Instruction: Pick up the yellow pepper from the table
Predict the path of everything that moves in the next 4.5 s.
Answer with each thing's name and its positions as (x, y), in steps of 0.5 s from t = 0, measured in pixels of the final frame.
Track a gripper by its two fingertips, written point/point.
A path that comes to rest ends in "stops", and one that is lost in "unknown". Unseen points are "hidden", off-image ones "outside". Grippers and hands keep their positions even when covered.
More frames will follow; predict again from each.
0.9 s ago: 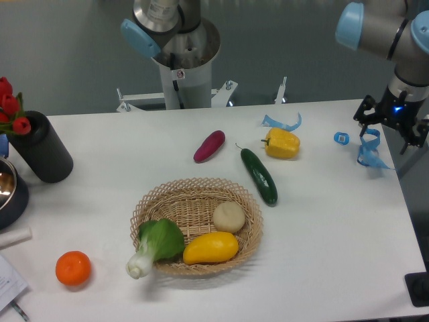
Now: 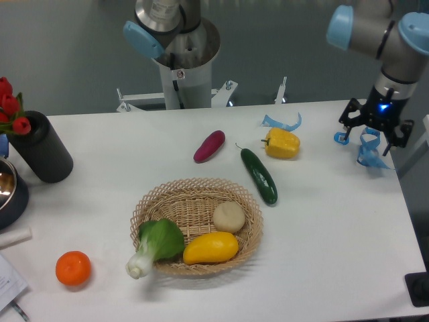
yellow bell pepper: (282, 144) (282, 144) (282, 144) (282, 144) (282, 144) (282, 144) (282, 144) (285, 144) (292, 145) (296, 146)
gripper: (382, 154)/(346, 139) (360, 149)/(332, 129) (327, 158)/(307, 133) (311, 159)/(297, 132) (308, 154)/(297, 126) (299, 153)/(289, 126) (294, 153)/(285, 127) (296, 154)/(288, 135) (299, 149)/(295, 142) (320, 149)/(315, 142)

